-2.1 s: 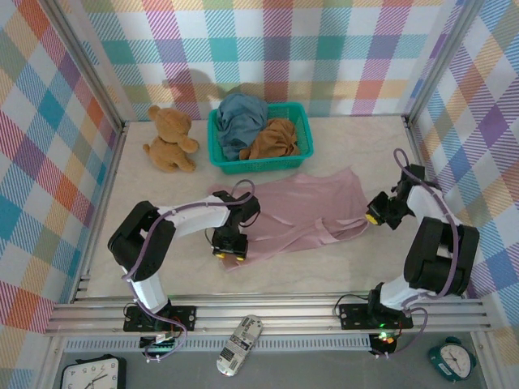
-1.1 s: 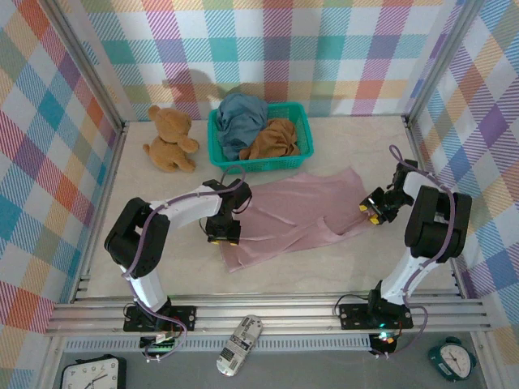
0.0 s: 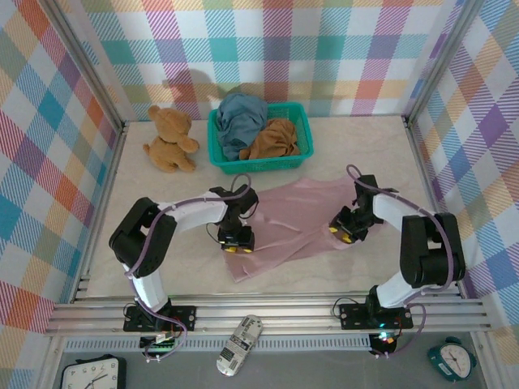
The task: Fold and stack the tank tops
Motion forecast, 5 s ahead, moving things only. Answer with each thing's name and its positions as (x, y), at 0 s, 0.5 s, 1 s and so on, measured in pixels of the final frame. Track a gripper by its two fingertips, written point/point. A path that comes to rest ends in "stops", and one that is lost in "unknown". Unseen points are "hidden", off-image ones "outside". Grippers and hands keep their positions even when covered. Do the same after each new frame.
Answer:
pink tank top: (298, 223) (307, 233) (307, 233) (307, 233) (307, 233) (307, 234) (307, 234) (307, 234) (307, 237) (308, 241) (309, 241)
robot's left gripper: (236, 251)/(248, 251) (242, 248)/(257, 249) (219, 199)/(232, 205) (220, 201)/(229, 208) (223, 204)/(228, 209) (226, 206)/(227, 206) (226, 205)/(226, 205) (230, 207)/(230, 207) (228, 225)/(228, 225) (226, 239)/(228, 242) (233, 228)/(242, 237)
robot's right gripper: (333, 231)/(342, 237) (351, 226)/(363, 234) (325, 188)/(336, 184) (315, 189)/(321, 181) (311, 197)/(315, 190) (314, 190)/(315, 188) (317, 187)/(317, 186) (321, 193)/(322, 191) (326, 203)/(327, 201) (329, 225)/(332, 221) (334, 218)/(345, 210)

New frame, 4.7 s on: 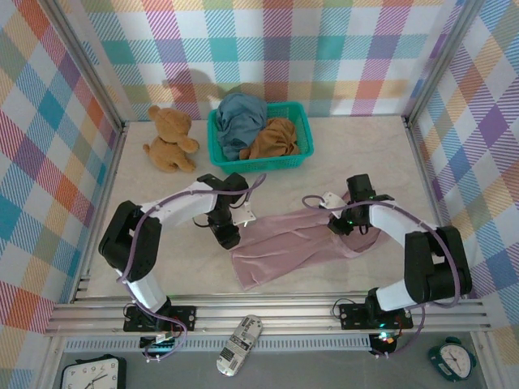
pink tank top: (308, 241) (309, 241) (309, 241) (310, 240) (312, 240) (312, 239) (312, 237) (312, 228) (312, 220) stops
robot's left gripper: (226, 237)/(230, 246) (245, 219)/(256, 226) (244, 225)/(257, 231) (240, 231)/(252, 237) (241, 232)/(253, 238) (254, 218)/(265, 223) (245, 220)/(256, 224) (233, 222)/(246, 224) (229, 222)/(243, 224) (229, 227)/(242, 227) (233, 229)/(242, 228)
robot's right gripper: (331, 226)/(334, 221) (349, 197)/(363, 197) (363, 185)/(374, 189) (378, 196)/(381, 197) (377, 207)/(381, 210) (379, 188)/(385, 194) (363, 197)/(365, 199) (352, 174)/(354, 175) (340, 166)/(350, 170) (279, 233)/(291, 227) (253, 269)/(264, 256)

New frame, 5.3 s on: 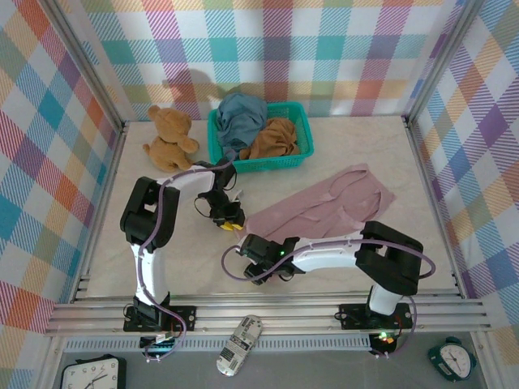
pink tank top: (312, 220) (310, 222) (314, 216) (320, 213) (326, 210) (328, 209) (329, 208) (329, 208) (327, 210) (315, 217) (289, 225)
robot's left gripper: (235, 230)/(241, 229) (238, 233)/(239, 233) (242, 213)/(243, 213) (286, 188)/(286, 188) (304, 182)/(305, 181) (300, 181)/(311, 181) (268, 196)/(280, 197) (269, 203)/(279, 203) (277, 205)/(277, 205) (260, 207)/(260, 207) (226, 207)/(226, 207)
robot's right gripper: (251, 273)/(261, 259) (256, 268)/(257, 266) (262, 249)/(263, 249) (311, 227)/(311, 226) (329, 220)/(330, 219) (339, 218)/(348, 216) (307, 222)/(318, 214) (287, 251)/(294, 238) (296, 251)/(298, 246) (282, 260)/(282, 258) (250, 265)/(251, 263)

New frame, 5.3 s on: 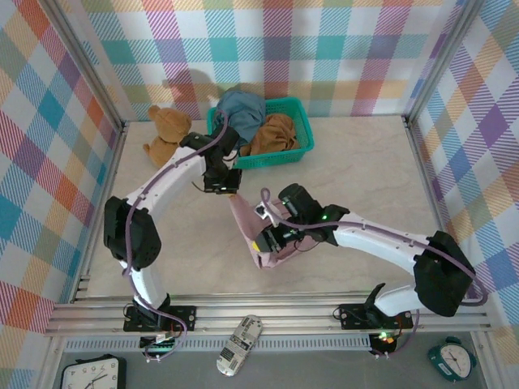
pink tank top: (274, 230) (281, 226) (287, 222) (290, 223) (290, 224) (290, 223) (288, 221) (287, 220) (287, 218) (288, 217) (300, 213)
robot's left gripper: (232, 193)/(232, 193) (265, 182)/(265, 182) (285, 181)/(285, 181) (285, 177)/(297, 178) (266, 195)/(278, 198) (260, 212)/(271, 215) (256, 227)/(269, 227) (266, 193)/(278, 196) (261, 190)/(272, 194) (257, 188)/(269, 191) (243, 163)/(257, 165)
robot's right gripper: (253, 247)/(254, 246) (286, 237)/(287, 237) (310, 232)/(313, 233) (325, 232)/(330, 233) (308, 230)/(316, 231) (310, 239)/(316, 240) (314, 213)/(323, 213) (307, 225)/(323, 229) (309, 231)/(323, 233) (300, 212)/(316, 215) (315, 215)/(325, 216)

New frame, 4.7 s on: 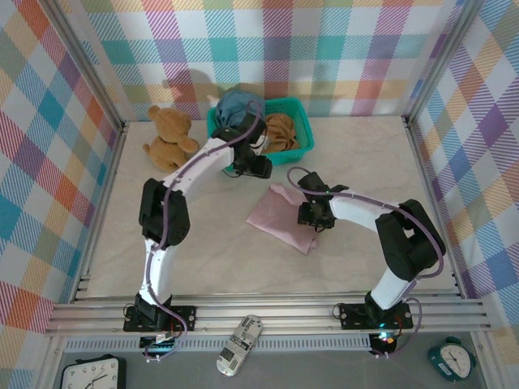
pink tank top: (288, 217) (307, 210) (354, 197) (387, 181) (390, 177) stops
blue tank top: (239, 121) (239, 121) (239, 121) (239, 121) (239, 121) (239, 121) (240, 121) (241, 123) (242, 127) (243, 131) (250, 148)
robot's left gripper: (251, 173)/(265, 175) (239, 160)/(253, 161) (239, 144)/(257, 143) (244, 137)/(266, 134) (249, 137)/(270, 134) (244, 140)/(263, 140) (235, 137)/(248, 137) (244, 134)/(245, 134) (234, 97)/(235, 97) (224, 70)/(225, 70) (267, 156)/(268, 156)
robot's right gripper: (305, 219)/(321, 221) (326, 207)/(332, 208) (370, 195)/(374, 194) (401, 177)/(406, 175) (401, 169)/(413, 165) (371, 161)/(389, 159) (338, 188)/(354, 187) (326, 184)/(343, 185) (321, 168)/(338, 173) (313, 156)/(327, 160) (313, 171)/(327, 169)

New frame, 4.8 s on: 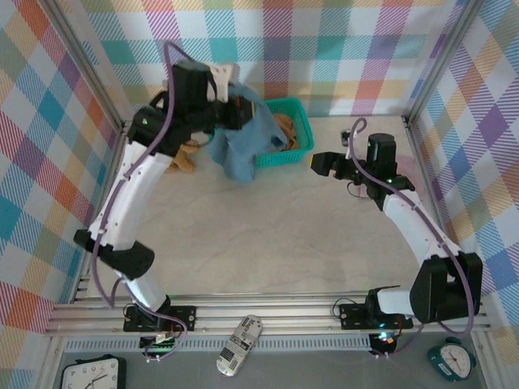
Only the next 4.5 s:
blue tank top: (244, 134) (258, 169) (271, 205) (274, 212) (274, 212) (274, 207) (276, 195) (279, 182) (264, 160) (218, 174)
robot's left gripper: (250, 108)/(251, 108) (276, 197)/(276, 196) (299, 186)/(311, 181) (247, 186)/(262, 182) (251, 201)/(264, 198) (260, 204)/(270, 201) (271, 199)/(271, 199) (237, 151)/(237, 151) (187, 121)/(187, 121) (126, 117)/(127, 117)
robot's right gripper: (310, 159)/(324, 160) (316, 203)/(329, 204) (296, 236)/(308, 233) (273, 225)/(284, 220) (271, 221)/(279, 216) (294, 203)/(296, 203) (313, 206)/(314, 206) (335, 162)/(336, 162) (327, 121)/(328, 120) (275, 153)/(275, 151)

